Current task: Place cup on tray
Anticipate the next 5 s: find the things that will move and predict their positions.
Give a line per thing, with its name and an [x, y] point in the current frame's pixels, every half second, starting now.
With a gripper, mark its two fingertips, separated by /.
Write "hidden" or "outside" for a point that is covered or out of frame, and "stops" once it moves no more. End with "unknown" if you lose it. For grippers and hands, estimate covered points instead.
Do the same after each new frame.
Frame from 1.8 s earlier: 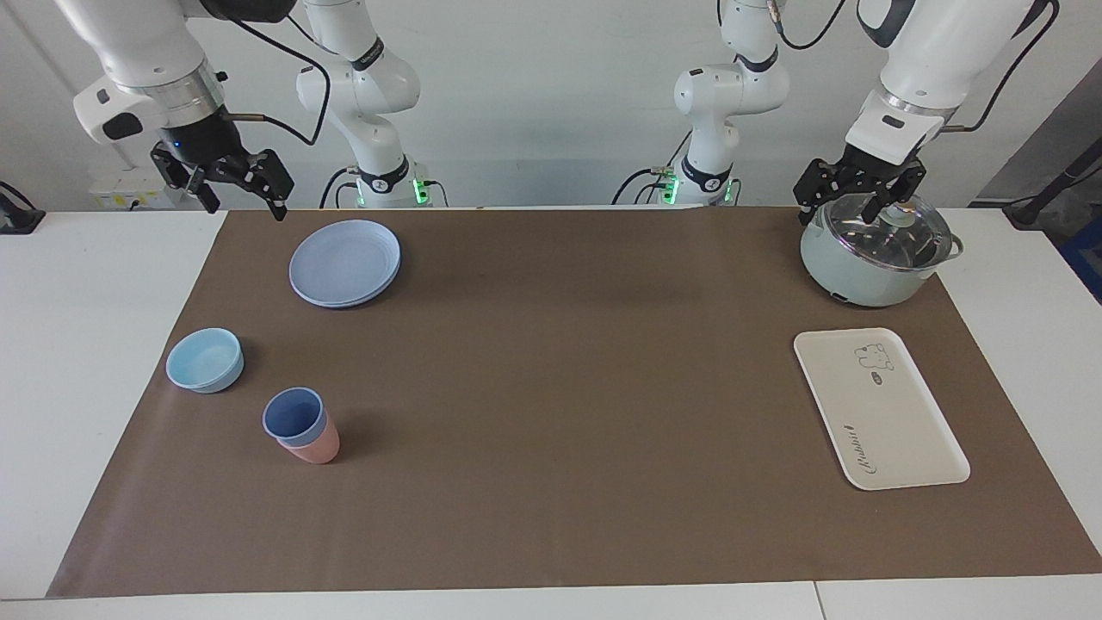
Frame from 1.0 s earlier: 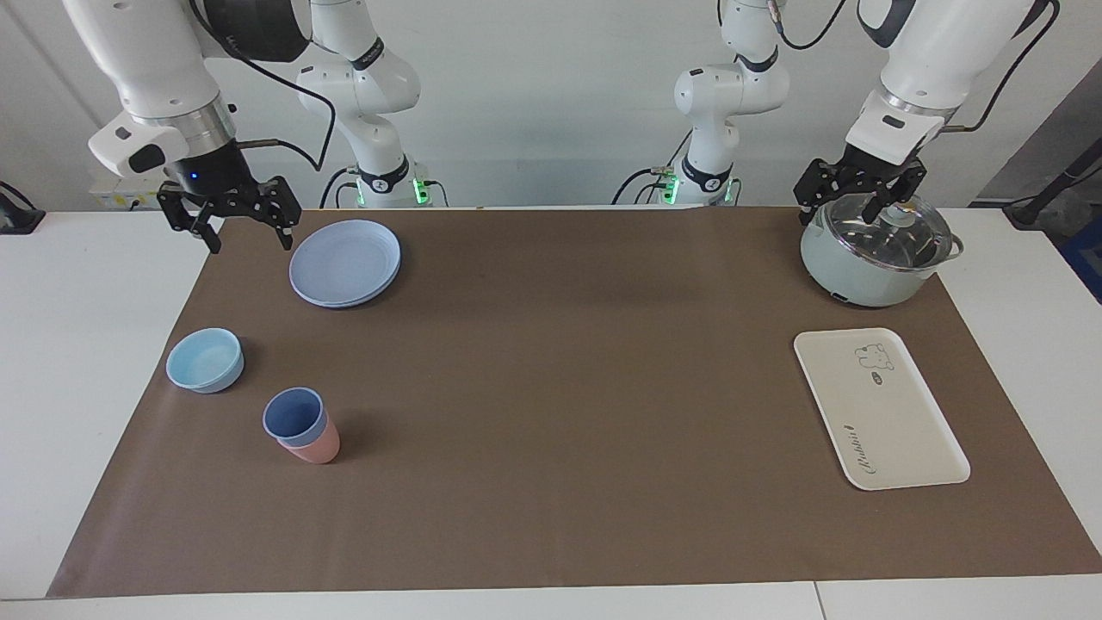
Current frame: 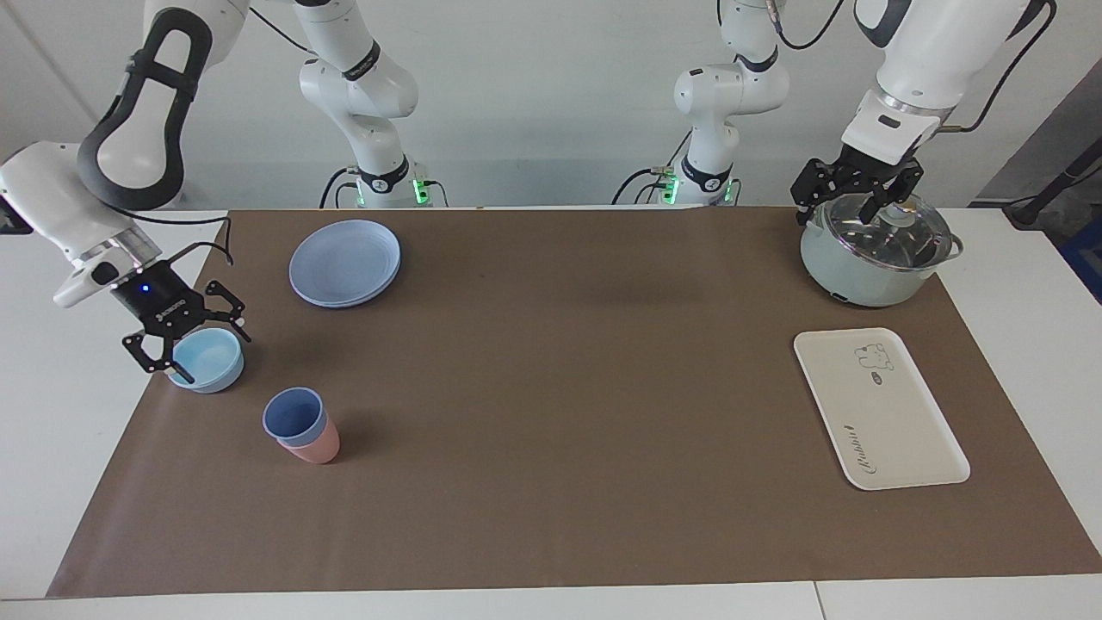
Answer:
blue cup: [300, 422] [300, 422] [301, 422] [302, 422] [305, 423] [308, 392] [338, 339] [416, 302] [464, 290] [483, 289] [487, 291]
pink cup: [306, 434] [306, 434] [309, 435] [311, 436] [313, 436] [310, 402] [330, 345] [398, 304] [437, 293] [450, 291] [455, 293]
robot's left gripper: [804, 221]/[863, 219] [806, 221]/[864, 219] [807, 221]/[866, 219] [807, 221]/[866, 219] [807, 221]/[866, 219] [806, 221]/[865, 219] [779, 233]/[835, 234] [715, 243]/[756, 253] [601, 278]/[637, 289] [563, 292]/[598, 303] [537, 281]/[574, 295]
robot's right gripper: [195, 382]/[248, 344] [229, 420]/[277, 381] [267, 444]/[312, 403] [285, 454]/[328, 413] [304, 456]/[342, 419] [287, 436]/[329, 398] [311, 367]/[351, 329] [393, 329]/[432, 297] [435, 308]/[469, 279] [456, 312]/[488, 284] [455, 313]/[488, 285]

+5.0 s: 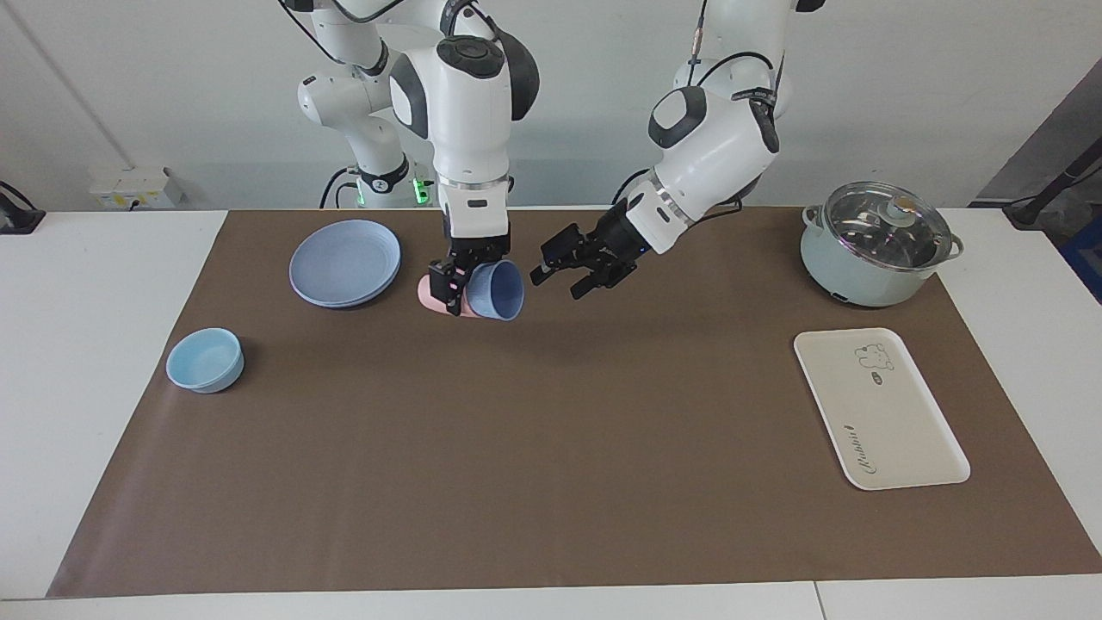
blue cup: [487, 291] [486, 291] [486, 291] [487, 291] [493, 289] [523, 289] [644, 329] [773, 349] [846, 365] [867, 378] [871, 396]
pink cup: [455, 293] [453, 294] [452, 295] [453, 296] [457, 299] [459, 301] [439, 322] [367, 377] [325, 421] [310, 435] [311, 436]
robot's left gripper: [536, 280]/[572, 294] [504, 275]/[532, 288] [504, 286]/[522, 294] [514, 296]/[518, 298] [520, 296]/[522, 297] [553, 294]/[555, 295] [688, 332]/[690, 333] [820, 357]/[823, 358] [889, 358]/[892, 359] [901, 373]/[905, 374] [900, 393]/[903, 393]
robot's right gripper: [455, 313]/[488, 285] [452, 315]/[485, 287] [453, 315]/[485, 288] [453, 316]/[485, 288] [454, 314]/[487, 287] [455, 319]/[487, 292] [426, 342]/[464, 315] [353, 399]/[399, 364] [307, 450]/[353, 414] [289, 455]/[334, 420] [292, 454]/[336, 420]

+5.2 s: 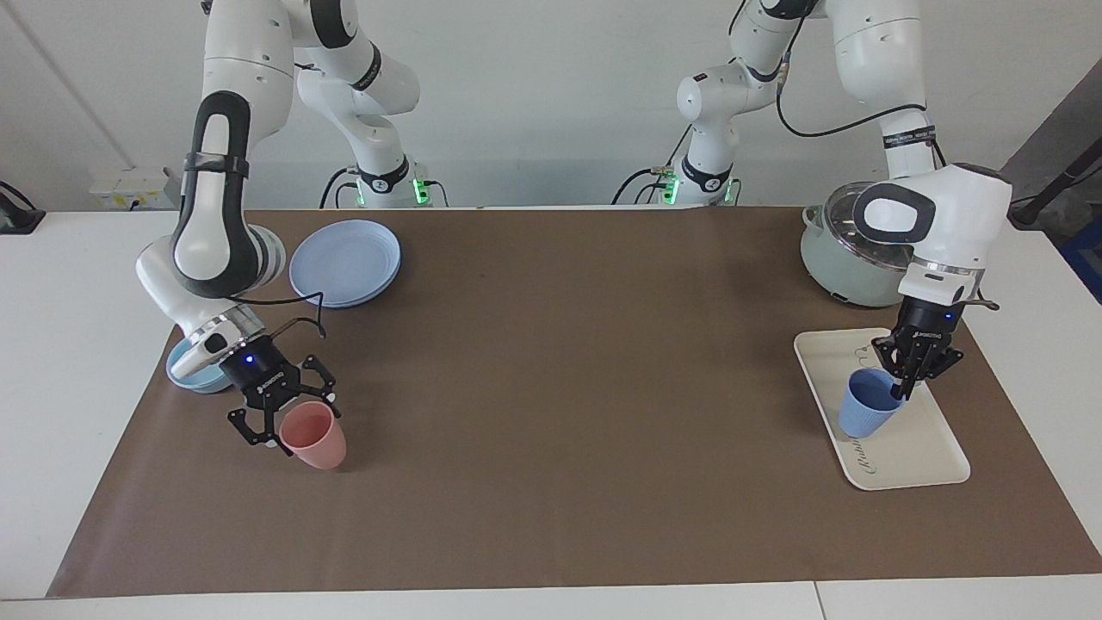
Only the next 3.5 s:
blue cup: [871, 403] [877, 410] [886, 410] [895, 413] [901, 419] stops
robot's left gripper: [901, 399]/[905, 399] [907, 406]/[911, 406] [915, 405]/[919, 405] [928, 407]/[931, 407] [927, 412]/[946, 412] [904, 398]/[945, 405] [896, 333]/[938, 342] [842, 294]/[896, 301]
robot's right gripper: [295, 455]/[338, 421] [297, 457]/[339, 424] [289, 456]/[336, 419] [270, 444]/[324, 406] [247, 407]/[305, 370] [290, 350]/[352, 325] [257, 246]/[326, 244] [233, 223]/[299, 226]

